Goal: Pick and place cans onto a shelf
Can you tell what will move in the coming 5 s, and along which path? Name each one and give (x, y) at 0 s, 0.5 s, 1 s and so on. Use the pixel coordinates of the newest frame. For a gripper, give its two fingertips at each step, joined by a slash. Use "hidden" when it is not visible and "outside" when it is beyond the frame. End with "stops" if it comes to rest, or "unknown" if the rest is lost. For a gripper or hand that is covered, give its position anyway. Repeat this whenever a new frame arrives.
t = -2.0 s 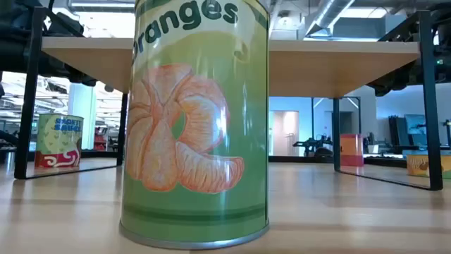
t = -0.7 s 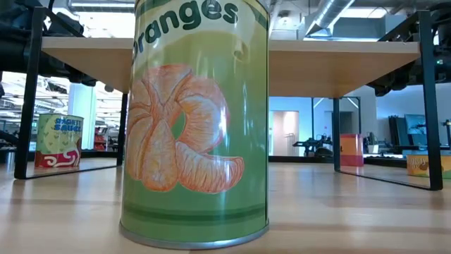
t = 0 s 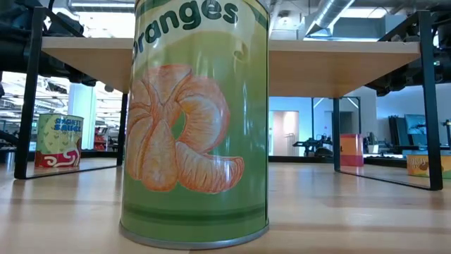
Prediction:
robot's left gripper: (125, 70)/(125, 70) (125, 70)/(125, 70) (125, 68)/(125, 68) (126, 66)/(126, 66) (126, 58)/(126, 58) (125, 53)/(125, 53) (126, 53)/(126, 53) (126, 59)/(126, 59) stops
robot's right gripper: (334, 73)/(333, 74) (334, 60)/(333, 61) (336, 33)/(336, 33) (302, 31)/(302, 31) (257, 56)/(257, 56) (234, 85)/(234, 86) (223, 106)/(223, 104) (230, 123)/(228, 120) stops

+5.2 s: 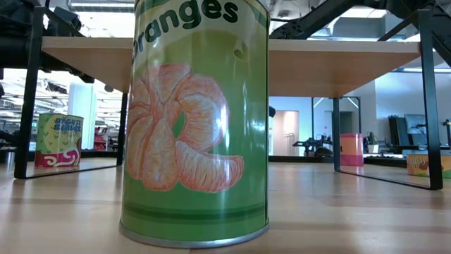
carrots can: hidden hidden hidden hidden hidden (262, 37) (288, 44) (307, 48) (311, 48) (315, 47) (316, 47)
robot's right gripper: (231, 124)/(229, 120) (231, 123)/(229, 120) (231, 124)/(229, 121) (225, 127)/(225, 127) (226, 95)/(226, 95) (247, 38)/(247, 38) (287, 13)/(287, 13) (301, 34)/(301, 34) (310, 22)/(309, 22) (306, 22)/(303, 25) outside/(294, 5)

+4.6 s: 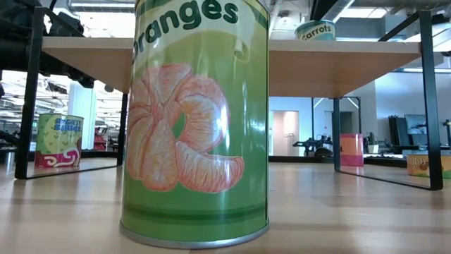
robot's left gripper: (126, 68)/(126, 68) (126, 69)/(126, 69) (126, 70)/(126, 70) (124, 61)/(124, 61) (114, 40)/(114, 40) (85, 46)/(85, 46) (64, 72)/(64, 72) (55, 94)/(48, 94) (70, 107)/(58, 109) (62, 119)/(54, 121) (69, 78)/(69, 78)
robot's right gripper: (306, 21)/(302, 26) outside outside (304, 24)/(304, 24) (315, 40)/(315, 40) (319, 39)/(319, 39) (319, 40)/(319, 40) stops

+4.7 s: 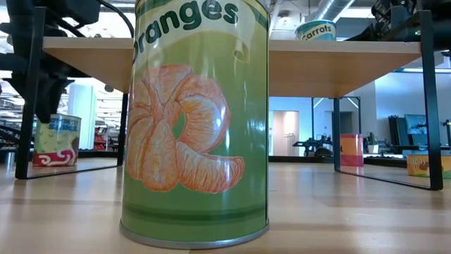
spaghetti sauce can: (56, 140) hidden hidden hidden hidden (263, 43) (266, 47) (270, 47) stops
robot's left gripper: (53, 117)/(52, 118) (94, 41)/(94, 41) outside (224, 23)/(224, 23) (241, 34)/(241, 34) (244, 31)/(244, 31) (251, 29)/(247, 28) (256, 26)/(253, 25) outside outside outside
robot's right gripper: (319, 43)/(319, 44) (319, 43)/(319, 44) (319, 43)/(319, 44) (319, 46)/(319, 46) (319, 47)/(319, 47) (319, 47)/(319, 47) (319, 47)/(319, 47) (319, 47)/(319, 47) (319, 51)/(319, 51) (320, 49)/(320, 49) (328, 19)/(328, 19)

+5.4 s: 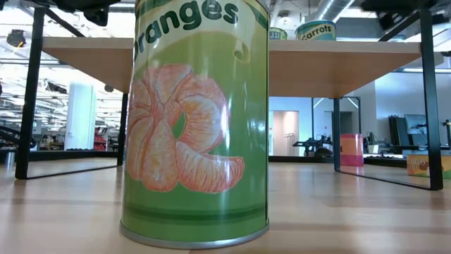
robot's left gripper: outside outside outside outside outside (115, 1)/(115, 1) (115, 2)/(115, 2) (115, 2)/(115, 2) (115, 2)/(115, 2) (118, 7)/(118, 7) (118, 7)/(118, 7)
robot's right gripper: (353, 1)/(352, 1) outside outside outside outside outside outside outside outside (223, 26)/(222, 26) (244, 27)/(244, 28)

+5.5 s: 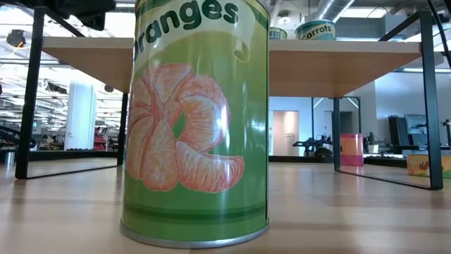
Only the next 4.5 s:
robot's left gripper: (115, 5)/(115, 5) (138, 3)/(138, 3) outside outside (226, 20)/(221, 20) (222, 30)/(221, 30) (224, 36)/(224, 36) (217, 44)/(217, 44) stops
robot's right gripper: (233, 16)/(226, 22) outside outside outside outside stops

